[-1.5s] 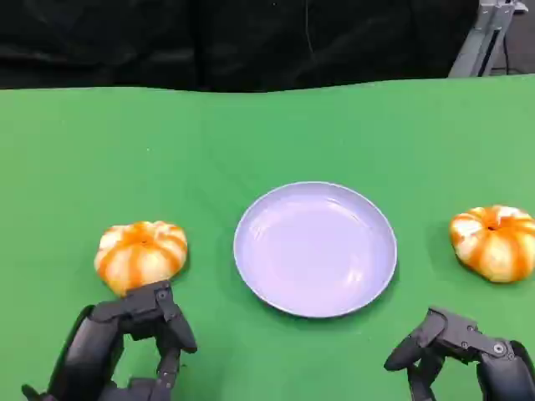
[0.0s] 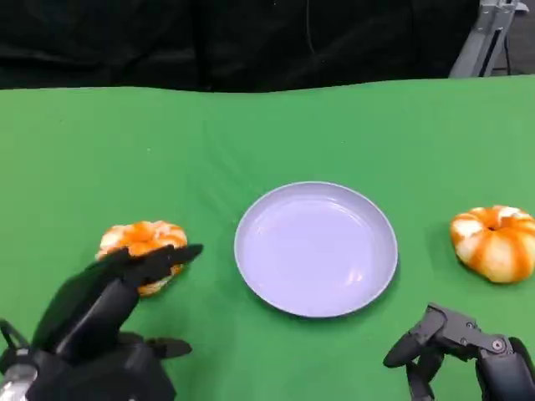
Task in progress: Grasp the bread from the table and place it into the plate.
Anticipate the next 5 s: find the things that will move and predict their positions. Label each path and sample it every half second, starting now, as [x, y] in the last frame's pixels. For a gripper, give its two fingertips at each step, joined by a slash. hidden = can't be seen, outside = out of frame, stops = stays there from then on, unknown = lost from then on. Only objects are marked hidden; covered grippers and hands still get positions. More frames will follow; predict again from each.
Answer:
orange striped bread: [141, 258] [141, 258] [141, 258] [143, 256] [174, 263] [213, 239] [267, 227] [308, 253] [323, 267] [319, 271] [318, 272]
left gripper: [191, 348]/[201, 248] [171, 304]/[191, 216] [159, 295]/[170, 228] [162, 277]/[173, 232] [186, 285]/[204, 247] [220, 259]/[243, 224] [272, 247]/[299, 202] [308, 268]/[342, 205] [312, 279]/[346, 197] [295, 282]/[322, 181] [251, 281]/[269, 215]

